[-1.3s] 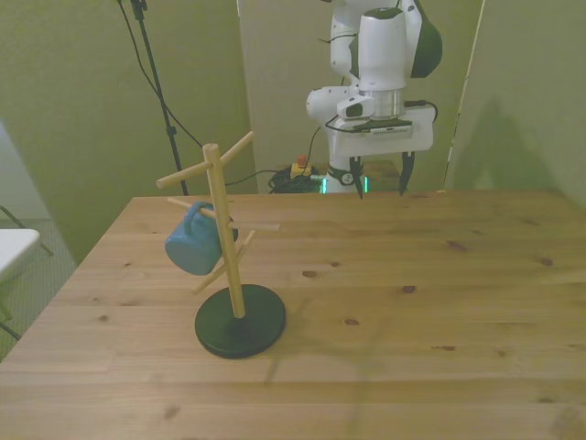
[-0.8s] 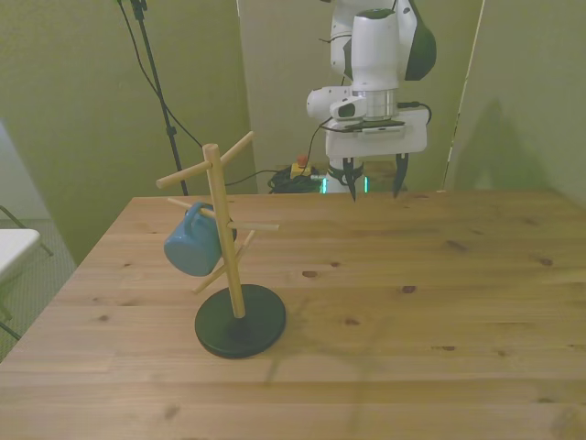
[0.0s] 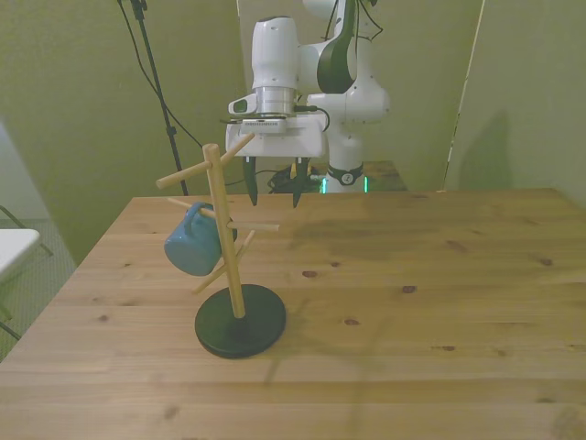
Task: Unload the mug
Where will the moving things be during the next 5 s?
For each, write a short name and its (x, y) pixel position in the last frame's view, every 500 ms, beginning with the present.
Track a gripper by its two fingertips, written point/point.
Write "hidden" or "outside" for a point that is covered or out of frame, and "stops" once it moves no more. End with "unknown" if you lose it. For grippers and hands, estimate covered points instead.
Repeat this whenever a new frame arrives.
blue mug: (199, 240) (199, 240) (199, 240) (199, 240) (199, 240) (199, 240) (199, 240) (199, 240) (199, 239) (196, 237) (189, 230)
gripper: (259, 202)/(296, 204) (241, 212)/(280, 215) (204, 195)/(242, 198) (186, 205)/(225, 208) (171, 222)/(209, 226) (164, 231)/(204, 237) (165, 236)/(203, 242) (174, 238)/(196, 242) (182, 240)/(190, 241) (184, 238)/(184, 238) (176, 232)/(176, 232)

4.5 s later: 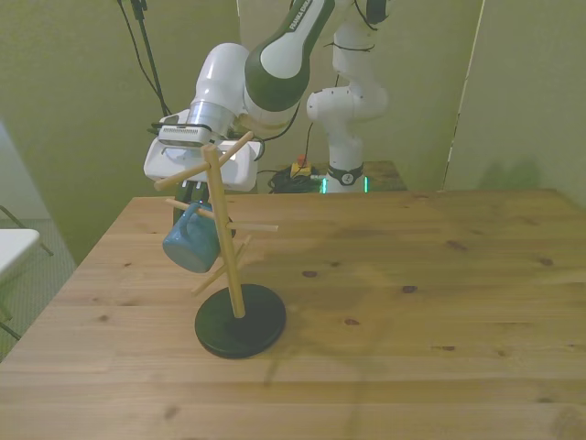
blue mug: (196, 237) (189, 230) (185, 220) (183, 210) (175, 201) (212, 197) (279, 210) (330, 218) (342, 234) (343, 240) (342, 240)
gripper: (184, 238)/(184, 238) (176, 232)/(176, 232) (179, 219)/(179, 219) (169, 209)/(169, 209) (158, 203)/(158, 203) (196, 202)/(196, 202) (262, 212)/(262, 212) (315, 220)/(315, 220) (324, 241)/(324, 241) (323, 243)/(323, 243) (319, 242)/(331, 241)

